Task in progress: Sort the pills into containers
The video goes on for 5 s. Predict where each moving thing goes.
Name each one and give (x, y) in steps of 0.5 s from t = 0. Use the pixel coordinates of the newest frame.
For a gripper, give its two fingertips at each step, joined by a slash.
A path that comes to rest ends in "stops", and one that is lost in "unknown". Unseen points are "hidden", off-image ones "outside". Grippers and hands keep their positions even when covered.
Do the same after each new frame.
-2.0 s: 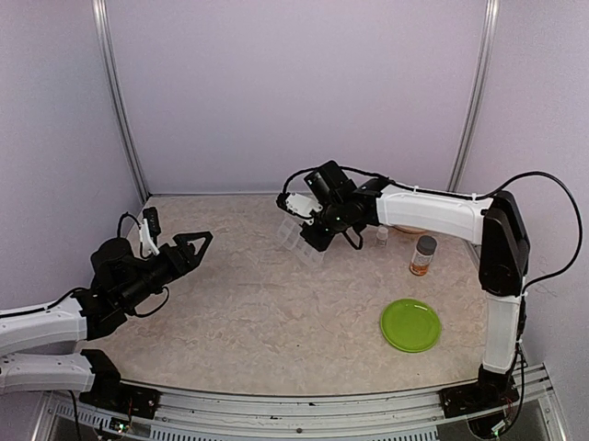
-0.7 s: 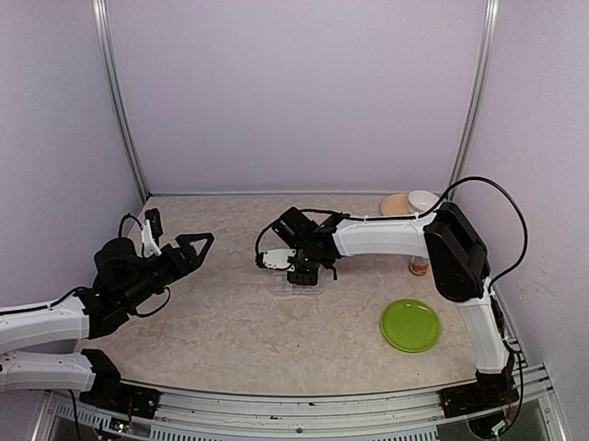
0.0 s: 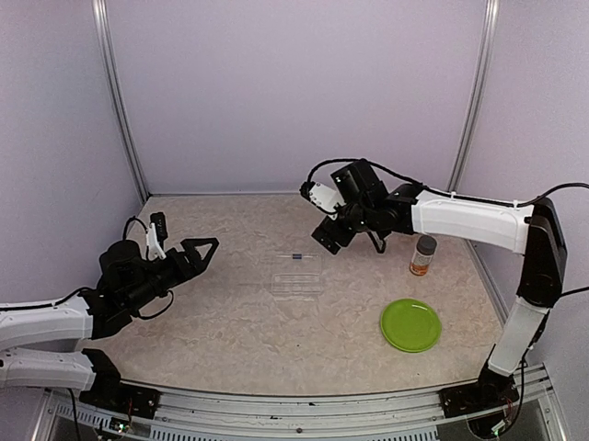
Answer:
clear plastic pill organizer: (297, 275) (297, 275) (297, 275) (297, 275) (297, 275) (297, 275) (299, 275) (308, 276) (314, 279) stops
robot's left gripper: (198, 252)/(217, 241) (205, 257)/(225, 249) (224, 271)/(247, 264) (248, 284)/(272, 278) (259, 288)/(282, 282) (268, 273)/(293, 268) (274, 274)/(299, 269) (288, 271)/(306, 270) (290, 273)/(305, 272) (286, 271)/(302, 271) (273, 258)/(293, 257)
robot's right gripper: (317, 236)/(340, 205) (371, 235)/(404, 222) (383, 240)/(417, 235) (367, 259)/(399, 250) (384, 248)/(419, 244) (381, 256)/(416, 250) (342, 262)/(373, 250) (333, 276)/(361, 261) (324, 288)/(351, 269) (312, 299)/(338, 278) (322, 261)/(354, 243)

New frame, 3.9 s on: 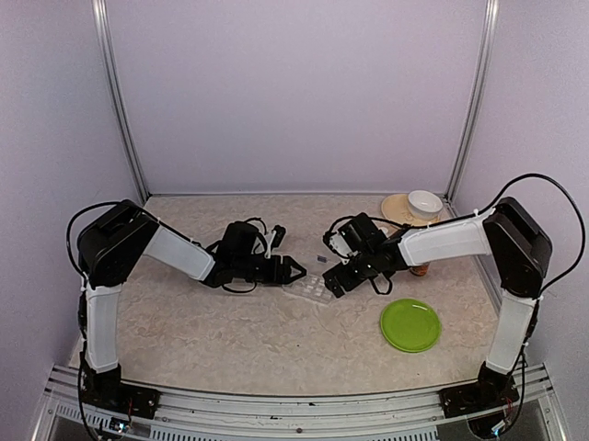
clear plastic pill organizer: (314, 279) (312, 280) (311, 281) (309, 282) (308, 283) (307, 284) (305, 286) (304, 287) stops
orange and white pill bottle: (422, 257) (420, 255) (418, 254) (416, 252) (414, 250) (412, 248) (410, 246) (408, 244) stops
robot's left gripper: (290, 273)/(306, 273) (286, 271)/(303, 270) (274, 262)/(293, 260) (276, 254)/(300, 254) (280, 249)/(305, 252) (274, 252)/(300, 255) (272, 255)/(298, 258) stops
robot's right gripper: (326, 286)/(352, 267) (313, 299)/(338, 277) (318, 270)/(348, 251) (384, 255)/(418, 250) (408, 254)/(441, 258) (412, 254)/(441, 258) (422, 249)/(434, 250) (421, 237)/(434, 238) (397, 233)/(422, 233) (395, 228)/(419, 228) (398, 227)/(423, 228)

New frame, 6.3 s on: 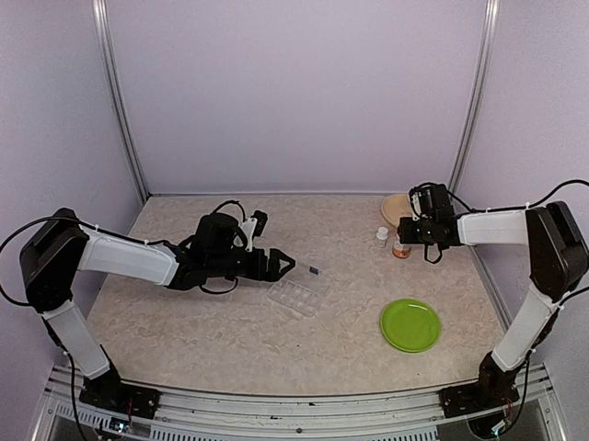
orange and white pill bottle: (404, 242) (403, 217) (358, 274) (351, 300) (352, 307) (352, 307) (352, 307) (352, 307) (352, 307) (353, 307) (352, 297)
grey bottle cap: hidden (409, 203) (362, 260) (353, 286) (354, 294) (355, 295) (355, 295) (355, 295) (355, 295) (356, 295) (352, 283)
robot's left gripper: (269, 260)/(295, 264) (267, 254)/(293, 257) (255, 245)/(282, 250) (266, 244)/(293, 253) (291, 242)/(316, 257) (341, 258)/(358, 287) (348, 277)/(360, 308) (353, 283)/(363, 310) (357, 284)/(365, 305) (359, 286)/(365, 303) (354, 283)/(360, 300)
robot's right gripper: (400, 230)/(415, 230) (400, 208)/(415, 206) (351, 270)/(365, 259) (346, 301)/(359, 289) (346, 299)/(371, 274) (387, 262)/(420, 253) (396, 266)/(429, 261) (396, 268)/(428, 263) (396, 271)/(428, 266) (395, 272)/(428, 268) (384, 279)/(411, 267)

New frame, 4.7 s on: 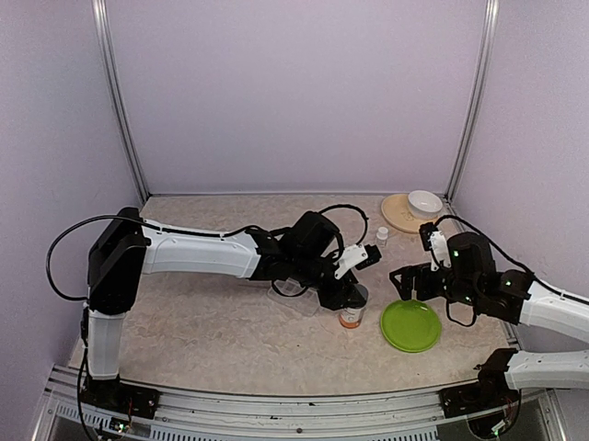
orange and white pill bottle: (353, 308) (351, 290) (363, 277) (373, 266) (372, 264) (372, 261) (374, 248) (365, 247) (352, 247) (349, 243) (361, 229)
grey bottle cap: (356, 295) (349, 274) (353, 260) (356, 249) (356, 247) (356, 244) (357, 232) (347, 232) (334, 231) (331, 226) (347, 210)
robot's left gripper: (359, 287)/(365, 303) (351, 265)/(357, 284) (355, 246)/(355, 268) (361, 234)/(360, 258) (361, 232)/(359, 256) (360, 230)/(360, 254) (351, 223)/(362, 230) (334, 210)/(358, 220) (340, 214)/(359, 228) (339, 219)/(357, 235) (331, 218)/(347, 236)
robot's right gripper: (392, 275)/(423, 268) (379, 283)/(398, 263) (383, 299)/(380, 260) (376, 293)/(366, 255) (369, 287)/(357, 254) (363, 281)/(356, 260) (361, 262)/(366, 242) (351, 261)/(356, 243) (335, 262)/(340, 245) (333, 256)/(340, 241) (350, 236)/(361, 224)

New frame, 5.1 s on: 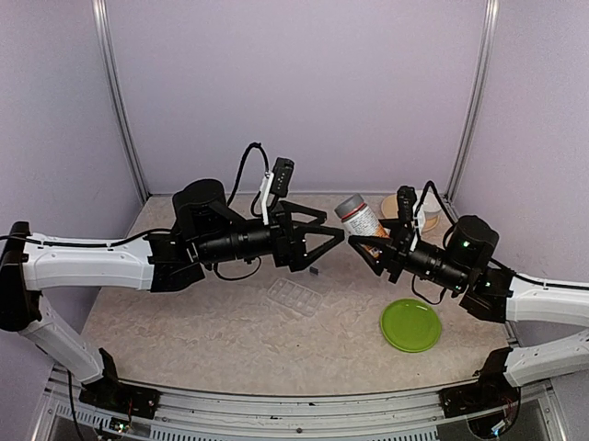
orange and white pill bottle: (364, 226) (353, 243) (343, 260) (350, 247) (357, 237) (354, 244) (353, 246) (353, 246) (357, 252) (360, 256) (361, 263)
grey bottle cap: (350, 207) (337, 226) (323, 246) (331, 231) (338, 219) (334, 227) (333, 229) (332, 229) (305, 200) (274, 210) (244, 240)
robot's left gripper: (327, 215)/(344, 233) (327, 213)/(340, 228) (341, 223)/(350, 242) (335, 221)/(346, 241) (325, 217)/(338, 233) (331, 216)/(341, 230) (336, 224)/(343, 234) (333, 222)/(341, 229) (312, 217)/(323, 219) (275, 203)/(289, 200) (231, 244)/(247, 243)
robot's right gripper: (351, 237)/(361, 224) (336, 265)/(340, 248) (327, 271)/(331, 254) (336, 255)/(343, 240) (344, 253)/(350, 236) (341, 261)/(346, 243) (341, 261)/(346, 243) (341, 261)/(347, 242) (344, 270)/(350, 251) (345, 269)/(352, 250) (348, 278)/(355, 259)

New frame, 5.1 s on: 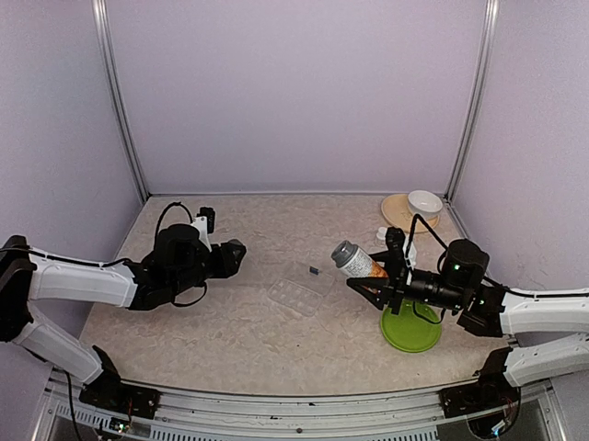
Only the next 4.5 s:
orange and white pill bottle: (361, 266) (362, 269) (364, 269) (365, 269) (361, 281) (352, 288) (346, 288) (341, 290) (334, 293) (332, 293)
grey bottle cap: (235, 249) (231, 270) (231, 277) (232, 283) stops
robot's left gripper: (227, 250)/(244, 249) (223, 268)/(240, 268) (221, 277)/(240, 277) (216, 274)/(245, 274) (236, 245)/(268, 246) (247, 246)/(279, 250) (248, 248)/(280, 252) (248, 254)/(278, 259) stops
robot's right gripper: (349, 279)/(356, 261) (350, 282)/(357, 264) (351, 282)/(358, 264) (353, 281)/(360, 264) (350, 294)/(358, 278) (343, 300)/(350, 285) (338, 300)/(346, 286) (335, 304)/(343, 290) (328, 305)/(335, 291) (328, 306)/(335, 292)

